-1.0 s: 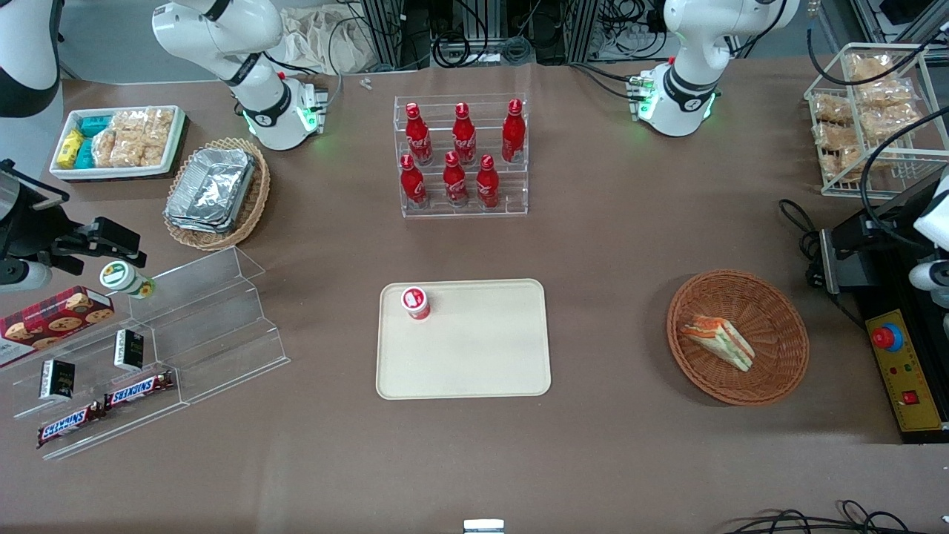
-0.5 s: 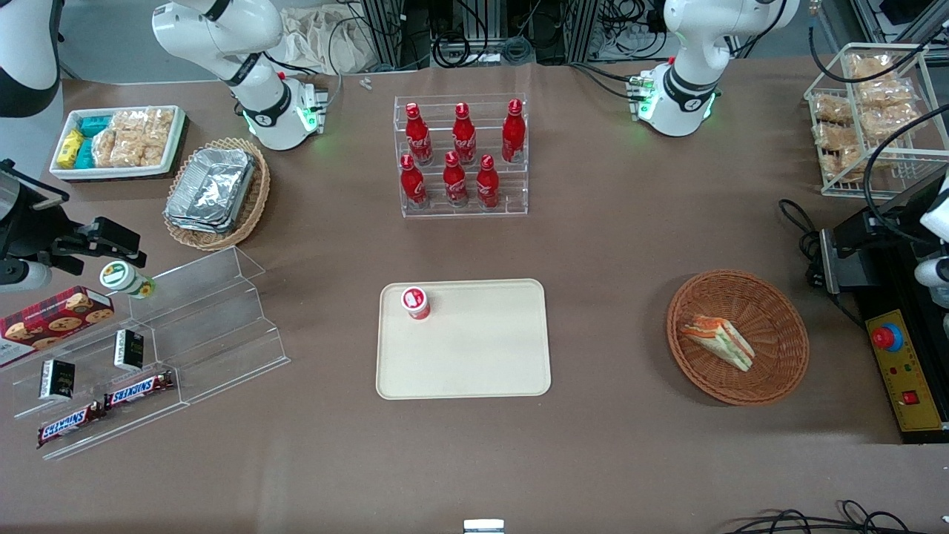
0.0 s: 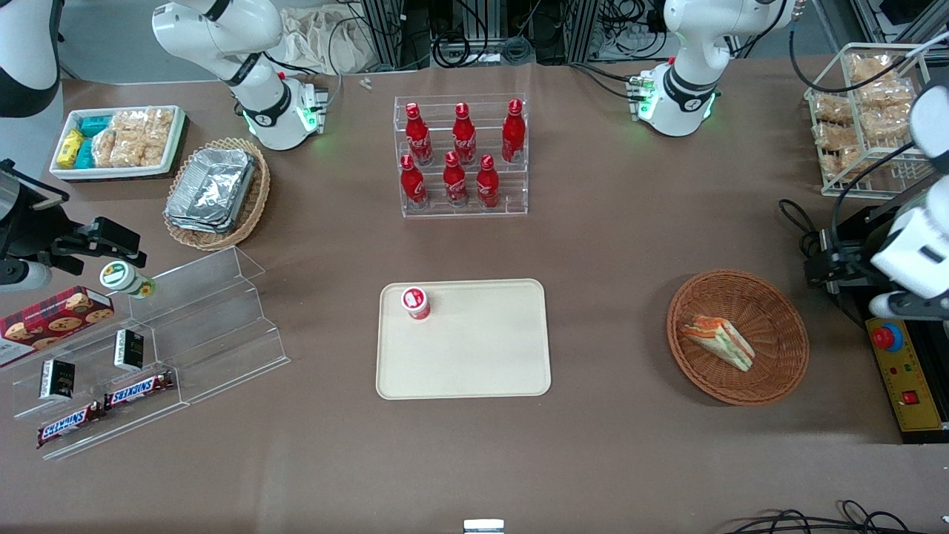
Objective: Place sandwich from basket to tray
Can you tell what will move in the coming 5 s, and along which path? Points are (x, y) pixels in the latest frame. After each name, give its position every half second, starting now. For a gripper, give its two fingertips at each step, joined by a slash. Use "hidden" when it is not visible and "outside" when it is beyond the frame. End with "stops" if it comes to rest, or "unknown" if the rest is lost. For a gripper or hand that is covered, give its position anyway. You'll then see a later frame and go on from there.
wrapped triangular sandwich: (719, 341) (719, 341) (719, 341) (719, 341) (719, 340) (719, 339) (721, 335) (745, 307) (769, 279) (723, 274) (640, 282)
gripper: (810, 285)/(873, 285) (737, 325)/(786, 321) (721, 350)/(764, 339) (726, 349)/(763, 331) (726, 357)/(757, 334) (720, 355)/(751, 332) (722, 353)/(742, 335) (727, 346)/(734, 340) (769, 306)/(776, 300) (752, 265)/(760, 262) (635, 255)/(644, 254)

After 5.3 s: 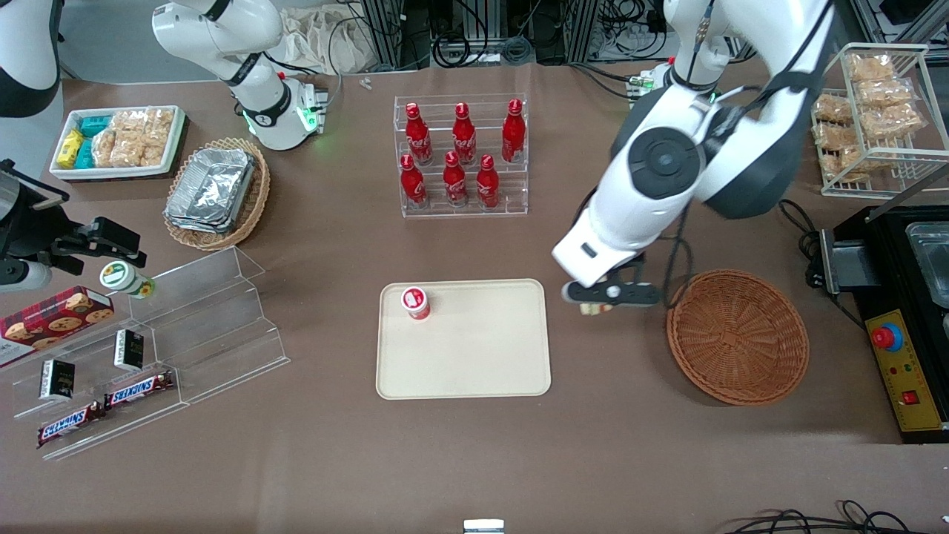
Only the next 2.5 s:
wrapped triangular sandwich: (598, 286) hidden hidden hidden (519, 329) (519, 329)
gripper: (585, 271)/(593, 272) (525, 312)/(532, 313) (518, 329)/(524, 330) (512, 328)/(533, 331) (537, 309)/(581, 313) (652, 273)/(707, 281)

